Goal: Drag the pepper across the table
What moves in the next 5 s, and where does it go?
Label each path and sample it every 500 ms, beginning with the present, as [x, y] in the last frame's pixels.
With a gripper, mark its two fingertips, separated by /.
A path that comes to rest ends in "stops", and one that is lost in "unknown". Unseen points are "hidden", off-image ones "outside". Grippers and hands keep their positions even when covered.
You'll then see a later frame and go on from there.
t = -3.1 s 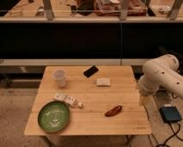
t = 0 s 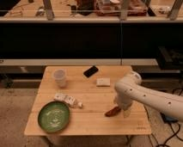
robot's right gripper: [125, 116]/[114, 102] [130, 114]/[120, 100] [123, 116]/[114, 102] [119, 115]/[110, 102] [124, 115]/[115, 101] [123, 116]/[114, 103] [123, 116]/[114, 102] [121, 115]/[112, 103] [119, 113]/[113, 105] [120, 114]/[113, 105] [120, 115]/[111, 103]

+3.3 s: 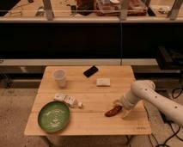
dark red pepper: [114, 111] [113, 112] [113, 112] [112, 112] [112, 113] [111, 113] [111, 113] [110, 113] [109, 114] stops
robot's right gripper: [122, 116]/[113, 102] [119, 113]/[113, 105] [119, 113]/[113, 105] [121, 116]/[112, 103] [117, 113]/[112, 106] [115, 111]/[111, 107] [114, 111]/[110, 107] [113, 111]/[109, 107] stops

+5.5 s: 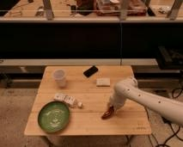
dark red pepper: [108, 113] [106, 110] [104, 108] [101, 106] [99, 104] [94, 100] [92, 98] [90, 95] [87, 92] [85, 91] [82, 90]
robot's right gripper: [112, 110]/[108, 107] [110, 108]/[106, 104] [107, 105]/[103, 102] [104, 103]/[100, 100] [102, 101]/[98, 98] [97, 98]/[93, 95] [95, 95]/[91, 93] [92, 91]/[89, 89] [90, 90]/[86, 87] [88, 88]/[85, 86] [85, 87]/[81, 85]

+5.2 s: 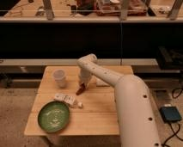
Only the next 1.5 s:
dark red pepper: [81, 90] [80, 89] [78, 88] [77, 87]
robot's right gripper: [84, 87]/[80, 85] [82, 85]/[78, 83] [81, 84]/[77, 82] [80, 84]/[76, 83]

